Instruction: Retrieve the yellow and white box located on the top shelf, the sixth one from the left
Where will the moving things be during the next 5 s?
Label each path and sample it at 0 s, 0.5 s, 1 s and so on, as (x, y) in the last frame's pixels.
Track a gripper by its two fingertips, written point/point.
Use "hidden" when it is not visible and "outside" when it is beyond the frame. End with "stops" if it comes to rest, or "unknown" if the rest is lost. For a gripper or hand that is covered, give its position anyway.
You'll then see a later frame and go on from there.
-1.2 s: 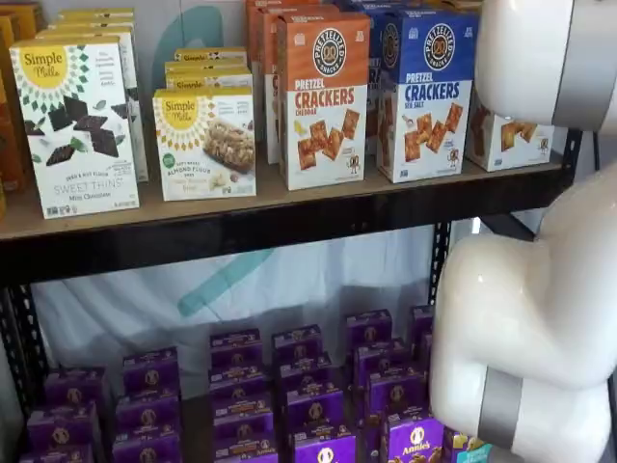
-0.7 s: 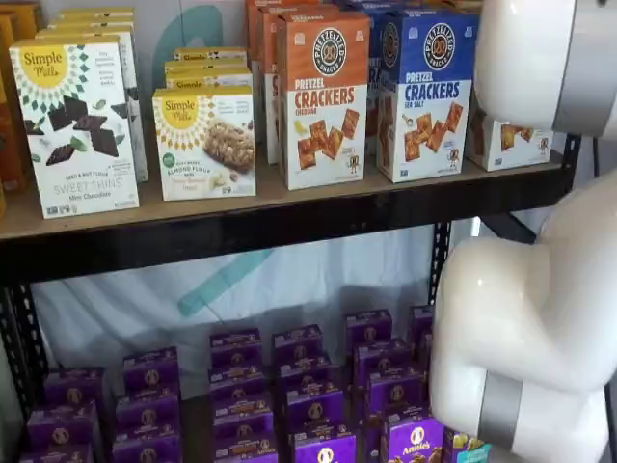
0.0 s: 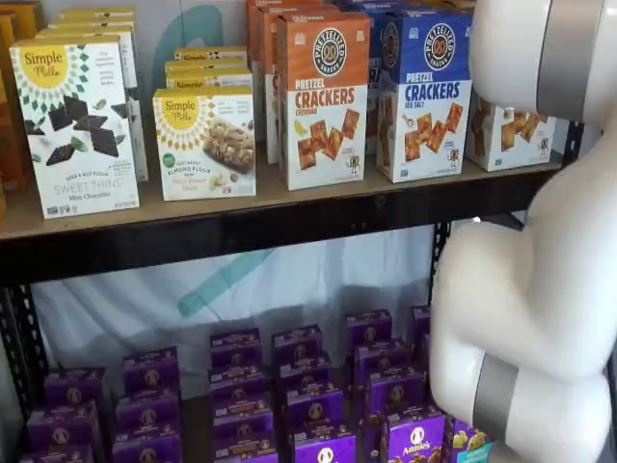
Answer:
robot gripper: (501, 53)/(583, 50) (500, 49)/(582, 47) (498, 55)/(580, 52) (502, 50)/(582, 46) (502, 46)/(581, 42) (502, 44)/(580, 40) (501, 42)/(580, 38) (501, 41)/(578, 37) (502, 41)/(578, 37) stops

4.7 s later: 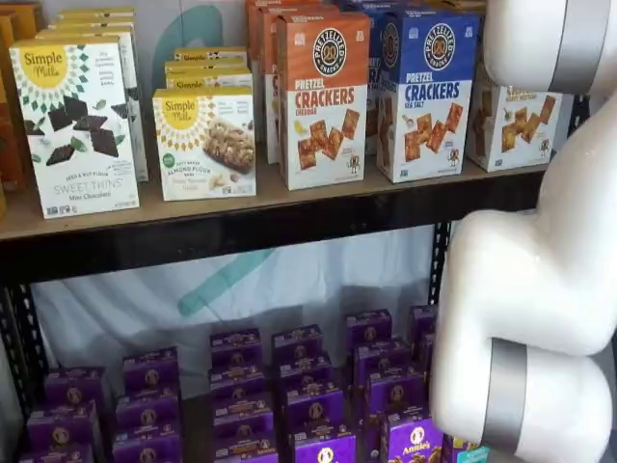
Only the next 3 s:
yellow and white pretzel cracker box: (517, 90) (517, 90) (516, 85) (530, 94) (533, 110) (516, 135) (504, 149)
robot gripper: (506, 41)/(574, 37) (507, 41)/(574, 37) (505, 37)/(573, 35) (520, 40)/(591, 38) (524, 50)/(600, 48) (511, 70)/(592, 67) (500, 82)/(584, 79)

